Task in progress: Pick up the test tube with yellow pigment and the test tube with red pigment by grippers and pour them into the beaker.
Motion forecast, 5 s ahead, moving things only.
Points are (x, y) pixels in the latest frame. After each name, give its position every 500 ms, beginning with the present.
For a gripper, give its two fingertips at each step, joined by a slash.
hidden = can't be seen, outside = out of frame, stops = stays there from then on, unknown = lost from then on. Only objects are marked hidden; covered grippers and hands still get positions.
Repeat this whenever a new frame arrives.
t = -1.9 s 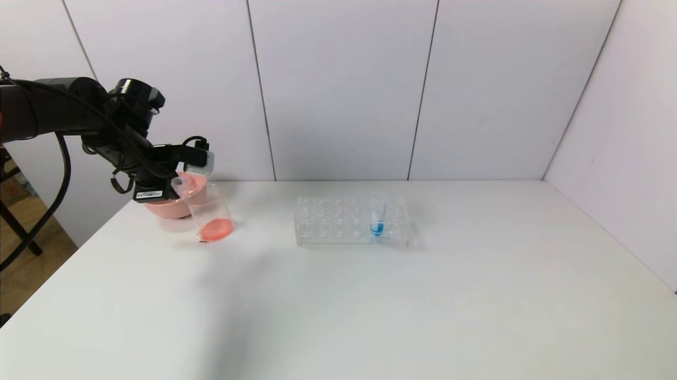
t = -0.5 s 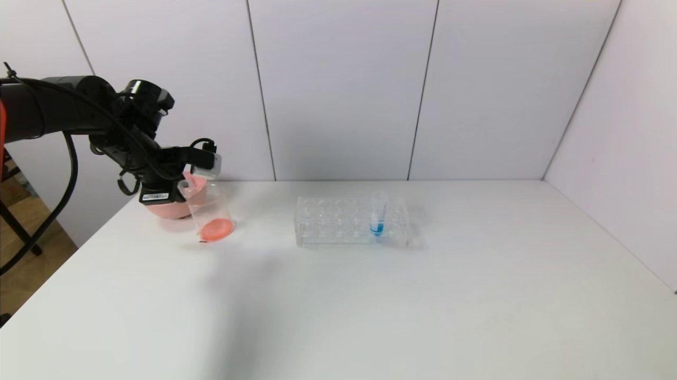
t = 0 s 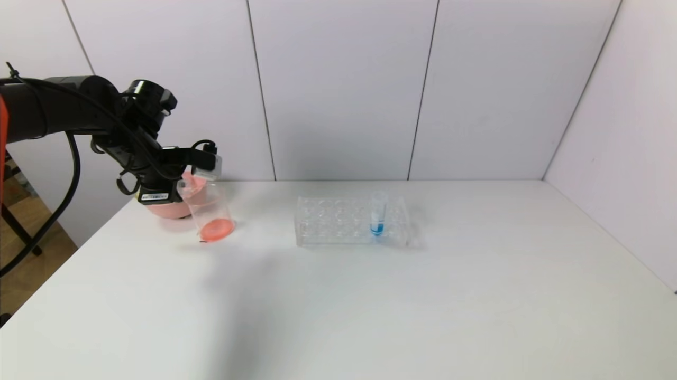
test tube with yellow pigment: (162, 189) (166, 189) (167, 188) (169, 188) (170, 187) (172, 186) (174, 185) (175, 184) (174, 182) stops

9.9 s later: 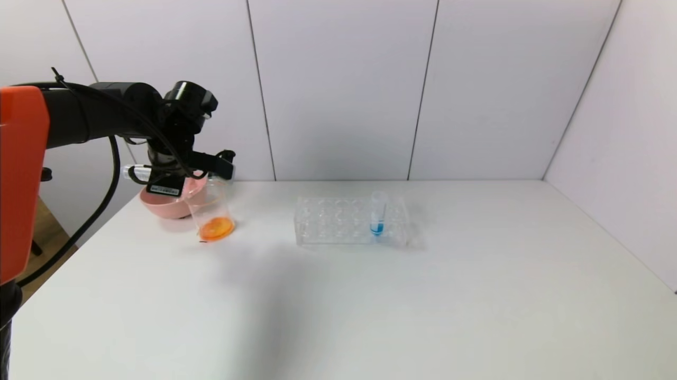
test tube with yellow pigment: (166, 176) (166, 176) (162, 173) (156, 168) (152, 157) (165, 145) (177, 139) (178, 168) (179, 175) (179, 178) (180, 187)
robot's left gripper: (172, 173)/(170, 183) (172, 173)/(170, 183) (169, 171)/(168, 182) (169, 166)/(174, 176) (157, 147)/(167, 153) (163, 114)/(174, 117) (175, 131)/(185, 131) (174, 159)/(183, 158) (175, 167)/(184, 166) (167, 166)/(189, 164) (154, 160)/(195, 156)

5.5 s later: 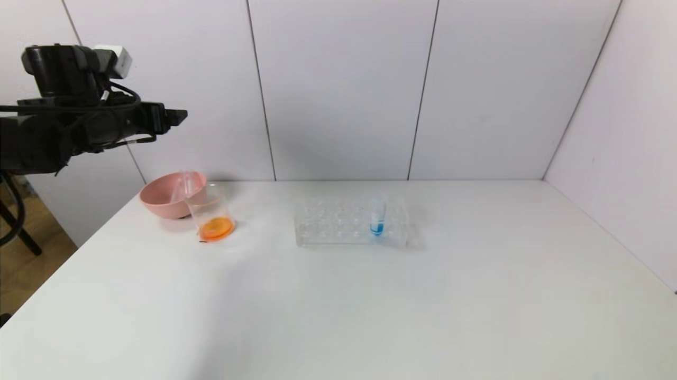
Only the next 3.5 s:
robot's left gripper: (131, 112)/(181, 114) (52, 61)/(122, 66) outside outside outside outside outside outside

